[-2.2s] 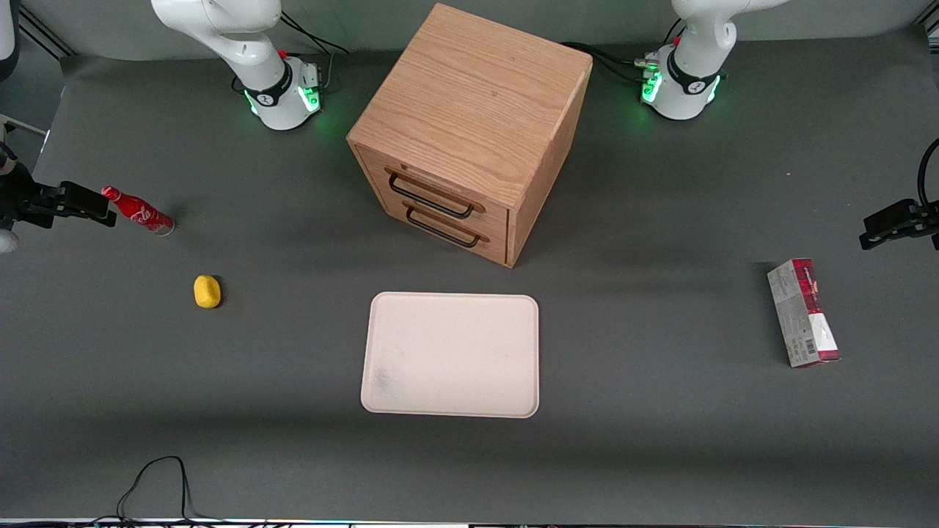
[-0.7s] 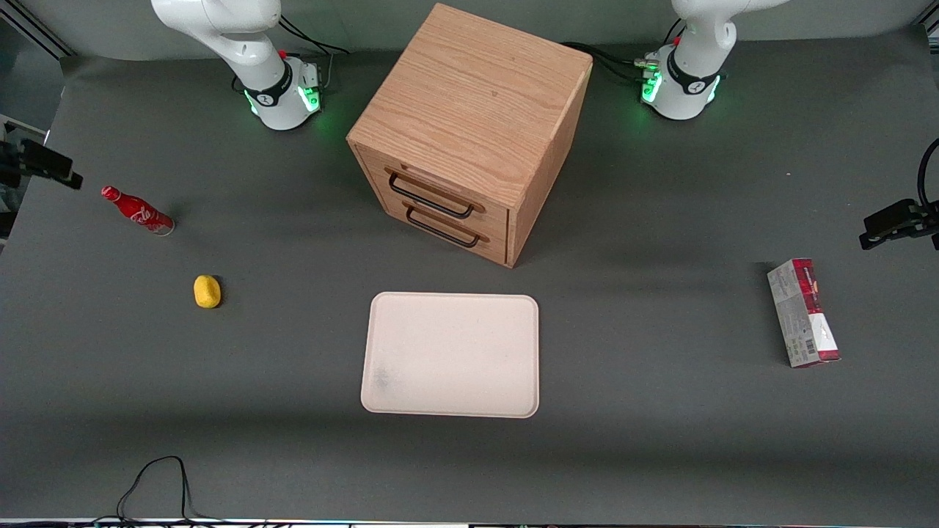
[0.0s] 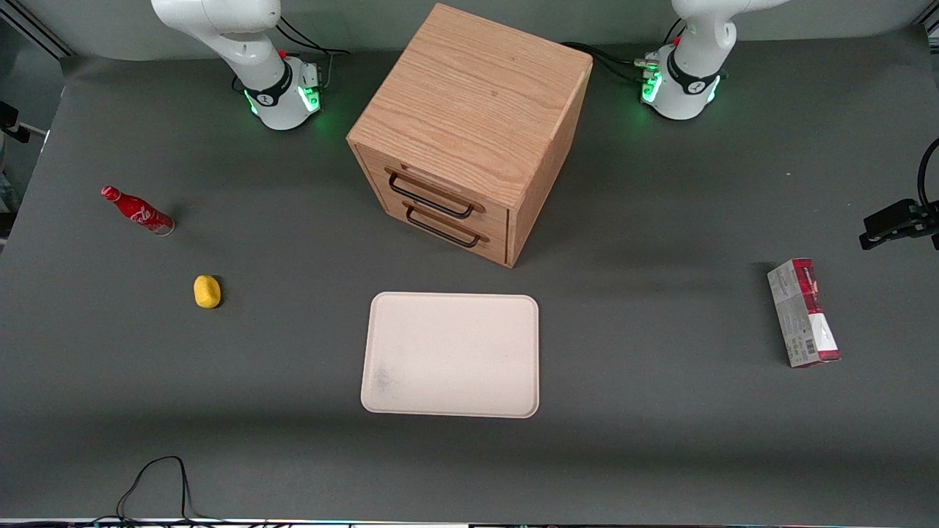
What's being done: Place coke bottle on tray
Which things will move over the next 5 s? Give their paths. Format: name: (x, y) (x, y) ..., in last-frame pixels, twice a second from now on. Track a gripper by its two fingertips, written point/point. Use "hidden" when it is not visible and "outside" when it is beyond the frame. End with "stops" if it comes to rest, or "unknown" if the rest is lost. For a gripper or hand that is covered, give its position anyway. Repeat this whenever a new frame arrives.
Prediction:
red coke bottle: (141, 211) (141, 211) (141, 211) (141, 211) (141, 211) (141, 211) (131, 208) (84, 193) (36, 178) (59, 195) (167, 250)
gripper: outside/(27, 139) outside/(33, 137) (32, 171)/(76, 167) (72, 195)/(112, 192) (91, 197)/(128, 195) (95, 200)/(132, 197) (114, 203)/(127, 202) (99, 200)/(112, 198) outside/(4, 164) outside (48, 233)/(70, 224)

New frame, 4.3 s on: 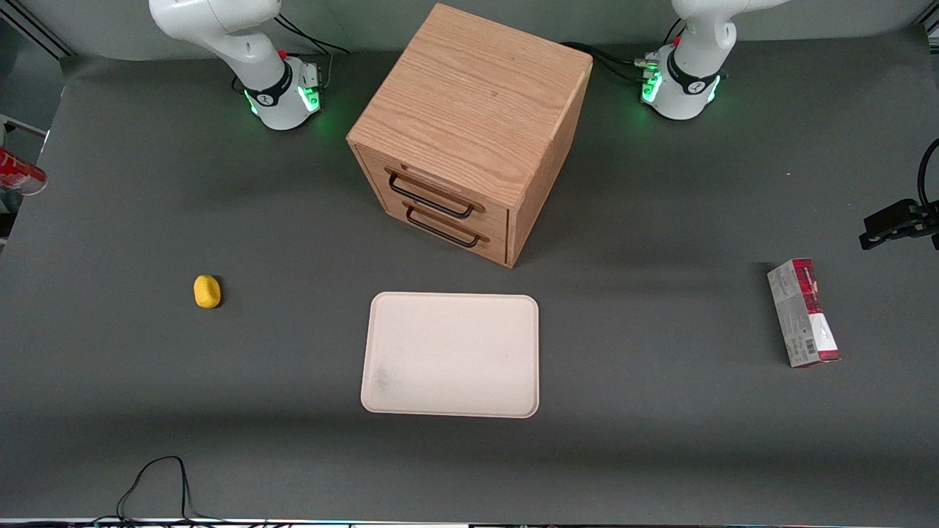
red coke bottle: (10, 170) (119, 225) (227, 280) (320, 289) (350, 292) (357, 328) (371, 350) (381, 362) stops
gripper: outside outside/(13, 181) (172, 282)/(192, 273) (304, 274)/(322, 265) (323, 283)/(341, 274) (341, 336)/(357, 328) (359, 354)/(373, 347) (366, 362)/(380, 355) (364, 365)/(384, 355) (349, 371)/(392, 349) (303, 322)/(354, 299)

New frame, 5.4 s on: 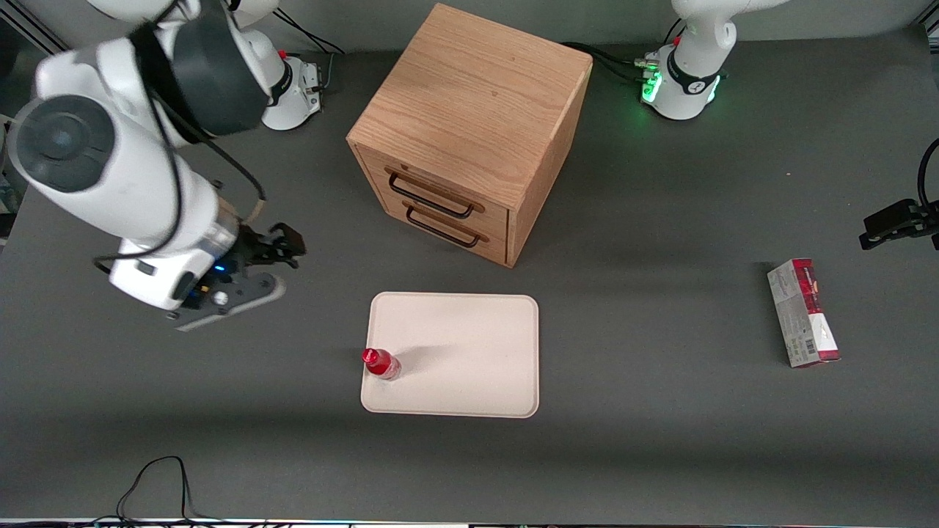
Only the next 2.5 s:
gripper: (230, 282)/(289, 262) (136, 247)/(195, 237) (83, 225)/(138, 217) (61, 227)/(118, 221) stops

